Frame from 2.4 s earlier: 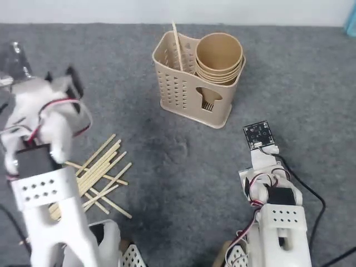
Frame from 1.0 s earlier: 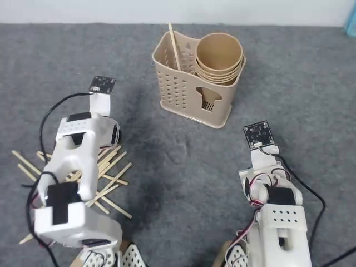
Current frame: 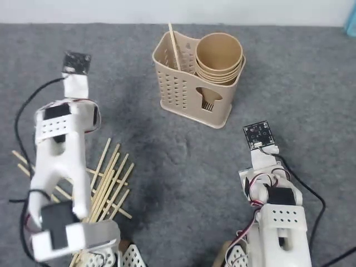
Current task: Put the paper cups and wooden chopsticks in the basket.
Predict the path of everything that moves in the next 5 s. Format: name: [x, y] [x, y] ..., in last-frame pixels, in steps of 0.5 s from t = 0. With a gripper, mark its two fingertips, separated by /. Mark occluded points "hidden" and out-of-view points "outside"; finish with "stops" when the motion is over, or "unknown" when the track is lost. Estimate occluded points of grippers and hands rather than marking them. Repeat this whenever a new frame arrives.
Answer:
wooden chopstick: [70, 164] [76, 136] [104, 85] [156, 21] [168, 40] [173, 57] stops
left gripper: [75, 127]/[80, 127] [68, 97]/[74, 96] [86, 53]/[93, 52] [134, 0]/[144, 0] [149, 3]/[162, 2] [123, 17]/[153, 13] [0, 81]/[0, 75] outside outside outside outside
right gripper: [248, 177]/[257, 175] [248, 177]/[257, 175] [248, 177]/[257, 175] [248, 177]/[257, 175] [248, 177]/[257, 175] [248, 177]/[257, 175] [237, 181]/[247, 177] [186, 201]/[192, 190] [139, 178]/[148, 168] [127, 180]/[138, 171] [118, 180]/[128, 174]

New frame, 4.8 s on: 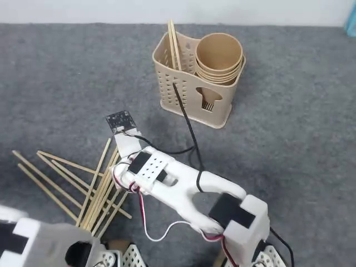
wooden chopstick: [109, 207] [106, 207] [117, 175] [128, 77] hidden hidden [173, 49] [172, 54] [172, 57] stops
wooden chopstick: [102, 233] [103, 234] [112, 227] [131, 229] stops
left gripper: outside outside outside outside [8, 150]/[23, 142] [30, 151]/[45, 141] [42, 153]/[56, 143] [38, 156]/[52, 147] [29, 160]/[43, 151] [16, 162]/[30, 155] [8, 164]/[22, 156]
right gripper: [120, 181]/[132, 174] [116, 178]/[122, 175] [115, 147]/[121, 145] [115, 42]/[123, 37] [135, 0]/[144, 0] [155, 13]/[163, 10] [164, 43]/[172, 37] [155, 101]/[162, 91] [150, 169]/[155, 156] [148, 223]/[151, 208] [146, 229]/[148, 216]

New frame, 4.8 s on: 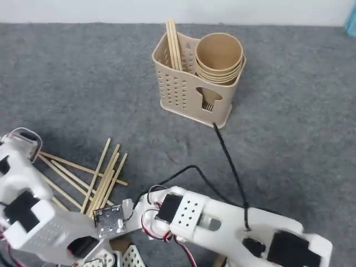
wooden chopstick: [131, 229] [131, 229] [130, 230] [129, 231] [129, 231] [130, 222] [135, 174] [140, 125] [147, 78] [164, 36] [169, 26]
left gripper: [14, 162]/[28, 155] [0, 166]/[13, 158] outside outside outside outside outside outside outside [34, 151]/[50, 139] [34, 151]/[50, 139]
right gripper: [147, 229]/[149, 215] [146, 229]/[147, 217] [143, 230]/[144, 219] [141, 231]/[141, 221] [139, 231]/[140, 223] [140, 222]/[141, 217] [148, 182]/[151, 177] [156, 141]/[161, 136] [163, 98]/[170, 94] [166, 44]/[173, 43] [164, 24]/[171, 23]

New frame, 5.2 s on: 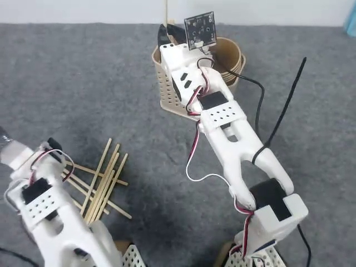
wooden chopstick: [167, 31] [170, 56] stops
wooden chopstick: [99, 189] [99, 189] [99, 189] [99, 189] [99, 189] [99, 189] [95, 189] [89, 189] [87, 188] [87, 189] [85, 191]
wooden chopstick: [92, 185] [92, 185] [92, 185] [92, 185] [92, 185] [92, 185] [91, 185] [87, 185] [85, 185] [84, 185] hidden
left gripper: [34, 151]/[50, 139] [34, 151]/[50, 139] [50, 148]/[67, 137] [78, 151]/[99, 146] [81, 142]/[102, 142] [99, 145]/[120, 147] [100, 143]/[114, 145] [98, 145]/[106, 146] [94, 144]/[102, 146] [91, 147]/[103, 150] [92, 154]/[108, 159]
right gripper: [162, 25]/[169, 24] [163, 28]/[175, 24] [181, 38]/[195, 34] [209, 108]/[226, 104] [238, 157]/[254, 155] [238, 165]/[253, 164] [238, 160]/[252, 159] [236, 161]/[249, 161] stops

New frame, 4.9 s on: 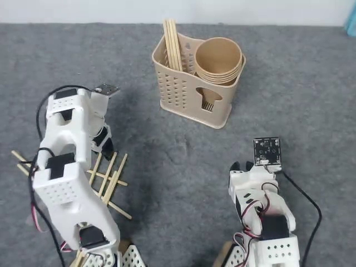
wooden chopstick: [87, 191] [73, 190] [77, 167] [98, 108] [127, 46] [152, 18] [158, 47] [163, 68] [164, 75] stops
left gripper: [92, 155]/[110, 160] [95, 152]/[101, 155] [96, 125]/[102, 127] [94, 70]/[102, 69] [107, 23]/[117, 21] [133, 0]/[143, 0] [144, 12]/[154, 12] [119, 27]/[139, 23] [67, 37]/[98, 32] [62, 81]/[86, 82] [57, 124]/[74, 131]

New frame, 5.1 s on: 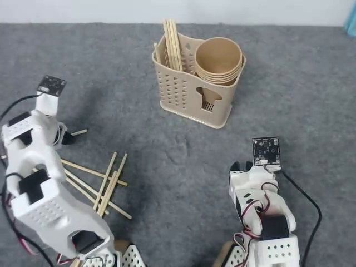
wooden chopstick: [40, 145] [41, 152] [42, 153] [42, 153] [41, 160] [37, 167] [27, 147] [53, 142] [118, 67] [156, 0] [165, 25]
wooden chopstick: [106, 198] [111, 200] [117, 202] stops
left gripper: [56, 132]/[71, 141] [62, 132]/[69, 137] [47, 123]/[54, 126] [47, 121]/[62, 127] [52, 121]/[62, 125] [52, 127]/[58, 130] [32, 100]/[41, 103] [50, 92]/[58, 93] [112, 16]/[121, 14] outside [158, 0]/[166, 0]

